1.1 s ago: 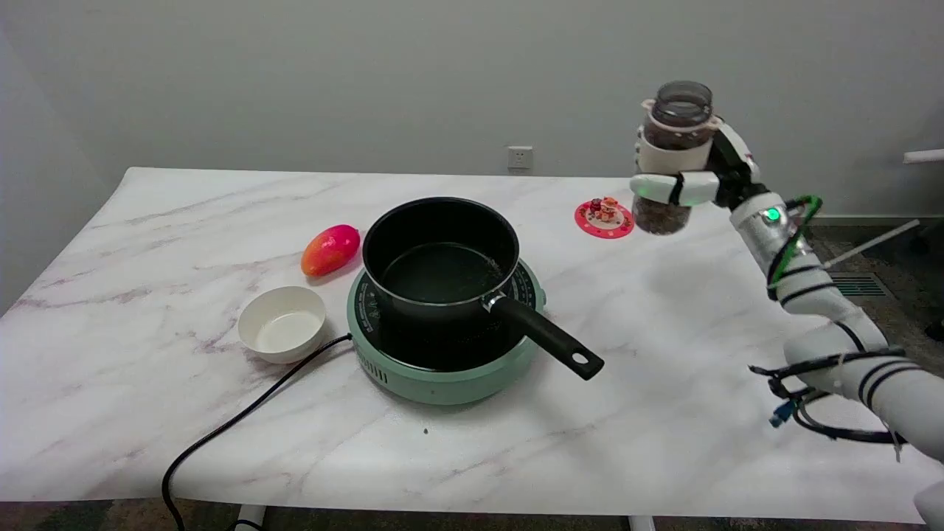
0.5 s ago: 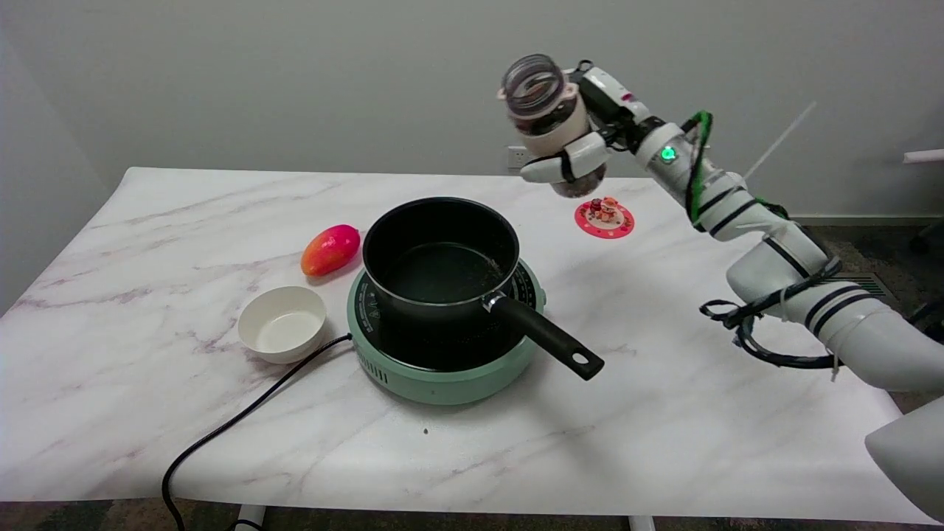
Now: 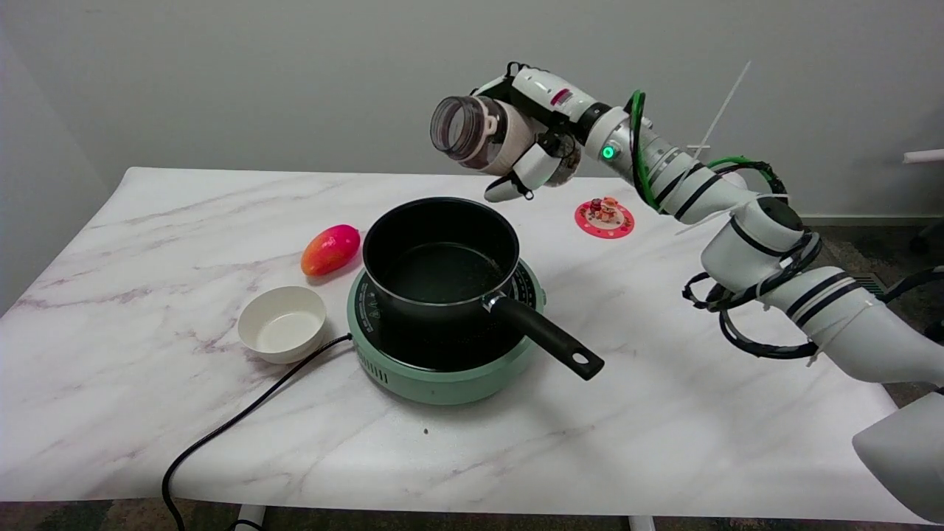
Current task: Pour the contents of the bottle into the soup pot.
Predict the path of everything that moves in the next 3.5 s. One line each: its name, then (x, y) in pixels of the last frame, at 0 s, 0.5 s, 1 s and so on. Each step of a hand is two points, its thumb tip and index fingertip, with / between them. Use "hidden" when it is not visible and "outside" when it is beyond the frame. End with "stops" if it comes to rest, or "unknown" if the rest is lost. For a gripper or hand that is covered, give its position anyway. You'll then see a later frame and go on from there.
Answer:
clear bottle with beige sleeve: (506, 142) (524, 142) (525, 143) (521, 149) (525, 154) (535, 159) (539, 156) (541, 155)
white robot hand: (487, 196)/(481, 114) (513, 196)/(494, 112) (520, 197)/(493, 114) (522, 201)/(485, 122) (530, 205)/(483, 133) (540, 210)/(486, 146) (546, 207)/(487, 148) (550, 205)/(488, 149)

